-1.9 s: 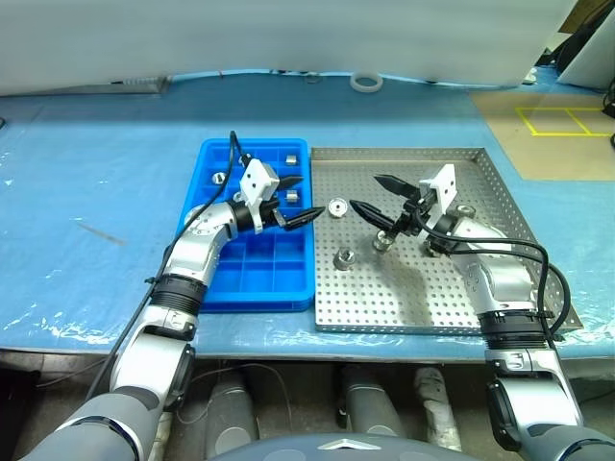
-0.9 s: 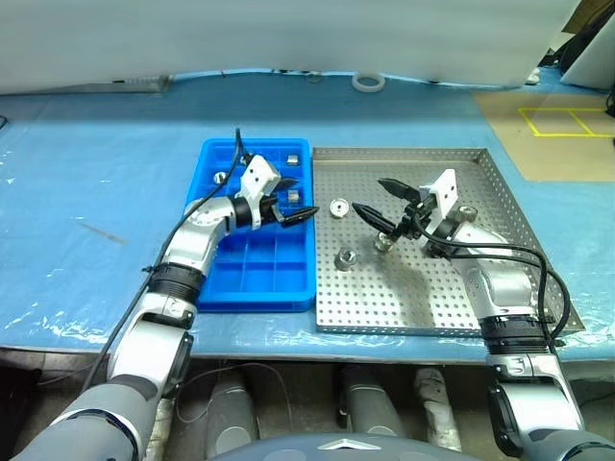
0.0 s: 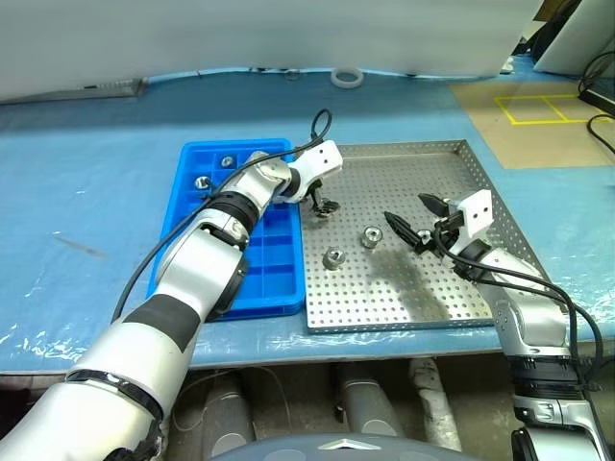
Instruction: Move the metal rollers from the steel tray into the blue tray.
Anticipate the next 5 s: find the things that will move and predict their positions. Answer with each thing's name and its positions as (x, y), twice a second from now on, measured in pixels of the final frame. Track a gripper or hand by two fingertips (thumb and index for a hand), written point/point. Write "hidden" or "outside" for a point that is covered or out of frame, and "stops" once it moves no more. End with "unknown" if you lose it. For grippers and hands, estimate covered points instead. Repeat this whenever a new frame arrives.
metal roller: (323, 208) (320, 209) (285, 179) (250, 148) (213, 135) hidden hidden hidden hidden (188, 233) hidden
metal roller: (333, 258) (332, 258) (340, 260) (348, 262) (357, 263) (357, 263) (355, 263) (345, 261) (335, 259) (332, 258) (357, 263)
metal roller: (371, 237) (368, 237) (378, 240) (388, 243) (397, 247) (397, 247) (395, 246) (384, 241) (372, 236) (369, 234) (397, 244)
metal roller: (423, 239) (421, 238) hidden hidden hidden hidden hidden hidden hidden (418, 236) (450, 252)
metal roller: hidden (445, 205) (457, 210) (470, 216) (482, 224) (482, 224) (480, 222) (463, 214) (445, 206) (433, 199) hidden
left gripper: (339, 206)/(322, 184) (329, 222)/(318, 200) (294, 184)/(280, 171) (260, 146)/(243, 141) (231, 141)/(209, 139) (247, 168)/(219, 165) (277, 175)/(247, 164) (297, 214)/(282, 198) (317, 253)/(318, 232) (337, 270)/(346, 247) (345, 237)/(344, 213)
right gripper: (384, 212)/(418, 195) (384, 212)/(419, 194) (360, 200)/(391, 179) (336, 187)/(362, 164) (325, 188)/(348, 163) (334, 192)/(358, 168) (353, 194)/(381, 173) (377, 200)/(409, 181) (401, 207)/(437, 189) (406, 203)/(441, 186) (364, 183)/(391, 163)

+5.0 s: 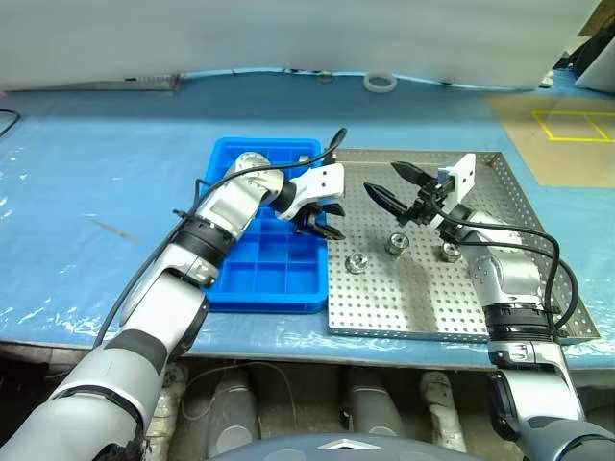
metal roller: hidden hidden (208, 226) (209, 226) (207, 227) hidden hidden (232, 217) (229, 218) (223, 219) (208, 224)
metal roller: (357, 263) (350, 261) (344, 264) (345, 273) (353, 259) (325, 230) (262, 236) (210, 245) (213, 266) (211, 274) hidden
metal roller: (397, 244) (389, 241) (387, 240) (388, 242) (387, 241) (392, 243) (400, 247) (406, 251) (402, 250) (396, 247) (383, 242)
metal roller: (450, 252) (440, 247) (439, 244) (441, 246) (440, 246) hidden hidden hidden hidden hidden hidden
metal roller: hidden hidden (465, 211) (466, 213) (465, 212) (472, 216) (484, 223) (493, 230) (491, 229) (484, 225) (465, 214)
left gripper: (345, 237)/(344, 213) (347, 255)/(355, 233) (343, 267)/(353, 246) (345, 277)/(353, 262) (358, 258)/(361, 245) (329, 228)/(322, 219) (265, 235)/(254, 228) (212, 244)/(198, 239) (218, 260)/(195, 247) (256, 254)/(234, 233) (335, 227)/(318, 202)
right gripper: (364, 183)/(391, 163) (389, 199)/(422, 180) (389, 216)/(419, 197) (384, 237)/(410, 213) (378, 256)/(397, 228) (355, 242)/(368, 212) (327, 231)/(336, 202) (302, 224)/(307, 195) (306, 220)/(314, 194) (333, 211)/(351, 188) (389, 204)/(417, 188)

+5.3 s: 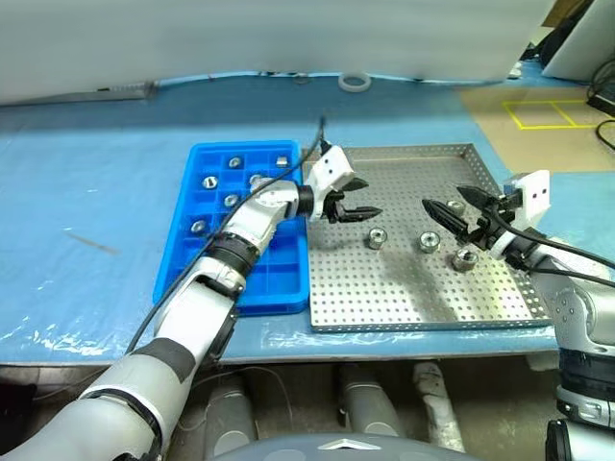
metal roller: (199, 228) (177, 239) (156, 252) (163, 258) (169, 259) (169, 260) (171, 258) (173, 256) (175, 255) hidden hidden
metal roller: hidden (167, 302) (152, 319) (160, 322) (163, 320) (165, 320) (167, 318) (170, 316) (177, 310) (192, 300) (206, 285)
metal roller: (376, 238) (358, 237) (340, 236) (335, 232) (337, 213) (348, 198) (354, 196) (359, 193) (351, 187) (321, 176) (287, 196)
metal roller: (429, 242) (408, 232) (387, 223) (386, 229) (385, 231) (384, 231) hidden hidden hidden hidden hidden
metal roller: (455, 208) (429, 198) (405, 188) (401, 196) (399, 199) (399, 201) hidden hidden hidden hidden (469, 223)
metal roller: (464, 259) (443, 247) (422, 234) (418, 239) (416, 241) (417, 241) hidden hidden hidden hidden hidden
left gripper: (382, 210)/(368, 183) (380, 229)/(365, 207) (370, 236)/(352, 220) (357, 230)/(340, 214) (356, 213)/(339, 196) (366, 194)/(346, 184) (371, 183)/(354, 176) (375, 173)/(362, 169) (354, 169)/(341, 165) (296, 175)/(276, 166) (249, 194)/(226, 181)
right gripper: (422, 200)/(456, 187) (434, 210)/(473, 197) (443, 221)/(485, 208) (427, 214)/(467, 201) (409, 216)/(445, 202) (378, 218)/(408, 201) (367, 212)/(391, 198) (355, 205)/(374, 194) (337, 197)/(351, 188) (308, 187)/(321, 176) (279, 209)/(289, 194)

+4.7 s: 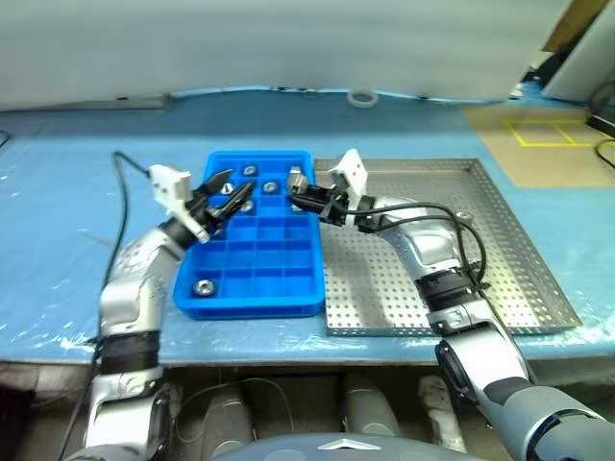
metal roller: hidden hidden hidden (233, 220) (214, 227) (196, 235) (179, 242) (170, 248) stops
metal roller: (204, 288) (207, 283) (211, 279) (214, 274) (198, 284) (183, 295) (169, 305) (162, 313) (156, 316) hidden hidden
metal roller: (297, 182) (281, 204) (265, 226) (252, 244) (236, 251) (220, 258) (206, 265) (199, 270) hidden hidden hidden
metal roller: hidden hidden hidden (460, 267) (442, 258) (424, 248) (407, 241) hidden (319, 236) stops
metal roller: (463, 220) (472, 226) (482, 232) (491, 237) (469, 226) (446, 214) (429, 205) (416, 202) stops
metal roller: hidden hidden hidden (497, 290) (478, 278) (458, 267) (441, 256) (438, 249) (432, 249) (430, 249) hidden
left gripper: (255, 181)/(232, 170) (246, 202)/(222, 189) (237, 223)/(212, 208) (234, 237)/(210, 218) (288, 229)/(268, 208) (342, 221)/(325, 197) (386, 219)/(372, 192) (386, 233)/(373, 207) (361, 218)/(347, 195) (341, 236)/(332, 211) (335, 245)/(329, 226)
right gripper: (287, 197)/(298, 185) (274, 218)/(284, 200) (261, 239)/(270, 215) (252, 250)/(262, 221) (305, 236)/(322, 213) (358, 222)/(382, 206) (400, 214)/(428, 201) (397, 235)/(422, 218) (392, 242)/(416, 225) (385, 249)/(409, 233) (378, 248)/(403, 232)
human hand: outside outside outside outside outside outside (400, 226)/(388, 213) (342, 230)/(329, 217) (364, 217)/(340, 188) outside outside

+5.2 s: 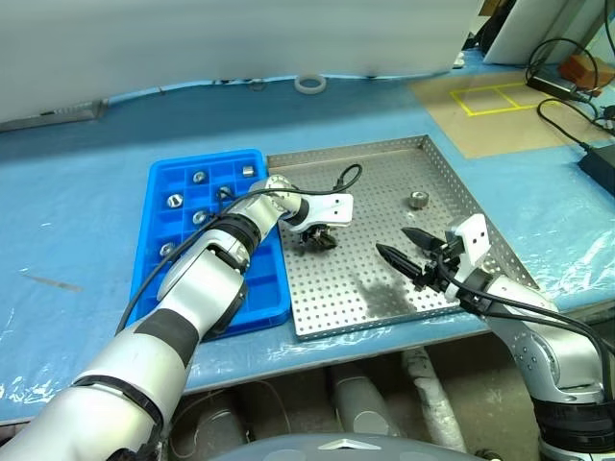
metal roller: (167, 250) (167, 250) hidden hidden hidden hidden hidden (204, 230) (197, 233) (189, 236) (187, 236)
metal roller: hidden hidden hidden (209, 282) (204, 284) (199, 286) (194, 287) (189, 289) (183, 293) (177, 298) (176, 299)
metal roller: hidden hidden hidden (248, 250) (242, 251) (238, 252) hidden hidden hidden (215, 259) (213, 259)
metal roller: (321, 233) (330, 191) (268, 169) (240, 192) (255, 204) (267, 222) hidden hidden hidden hidden hidden
metal roller: (418, 200) (418, 200) hidden (486, 229) (480, 227) (472, 223) (467, 220) (461, 216) (451, 214) (441, 209) (439, 208)
metal roller: hidden hidden hidden hidden hidden hidden hidden (470, 269) (463, 264) (454, 259) (452, 258)
left gripper: (335, 244)/(330, 230) (349, 193)/(340, 177) (285, 160)/(269, 151) (256, 185)/(242, 176) (269, 198)/(255, 187) (291, 203)/(276, 187) (323, 204)/(307, 183) (355, 204)/(337, 179) (378, 205)/(360, 177) (382, 208)/(363, 180) (372, 206)/(354, 180)
right gripper: (376, 245)/(402, 229) (362, 224)/(386, 209) (342, 203)/(361, 189) (325, 208)/(344, 193) (331, 206)/(350, 192) (343, 208)/(363, 194) (380, 202)/(403, 192) (417, 196)/(442, 189) (452, 194)/(474, 189) (441, 199)/(466, 195) (422, 197)/(447, 201)

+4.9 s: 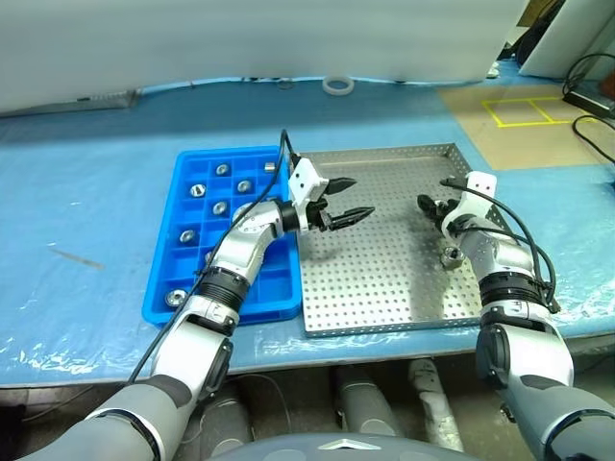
metal roller: (187, 236) (187, 236) hidden (218, 223) (222, 222) (222, 222) hidden (193, 231) (189, 233) hidden hidden
metal roller: (176, 299) (176, 299) hidden (201, 283) (206, 279) (206, 279) (206, 281) hidden hidden hidden (196, 280)
metal roller: (213, 259) hidden (219, 258) (241, 250) (245, 248) (245, 247) (243, 248) hidden hidden hidden hidden
metal roller: (439, 208) (423, 196) (376, 178) (305, 210) (279, 224) (266, 267) (265, 281) (249, 288) (242, 291) (249, 289) (258, 286)
metal roller: (452, 258) (451, 259) (449, 259) hidden (490, 281) (488, 280) hidden (456, 259) (453, 257) (411, 237) (357, 212)
left gripper: (375, 208)/(357, 181) (348, 200)/(329, 176) (299, 198)/(279, 178) (252, 204)/(230, 185) (249, 206)/(226, 187) (247, 213)/(224, 193) (289, 216)/(271, 190) (336, 231)/(323, 203) (350, 234)/(337, 205) (327, 226)/(312, 199) (299, 219)/(280, 193)
right gripper: (420, 197)/(448, 201) (406, 185)/(427, 188) (355, 171)/(370, 167) (287, 216)/(295, 201) (259, 232)/(267, 215) (248, 280)/(253, 255) (307, 212)/(329, 188) (411, 206)/(448, 195) (428, 244)/(462, 235) (387, 234)/(408, 225) (333, 211)/(345, 202)
human hand: outside outside outside outside outside outside outside outside (461, 103)/(438, 91) (342, 170)/(319, 164) (272, 225)/(258, 218)

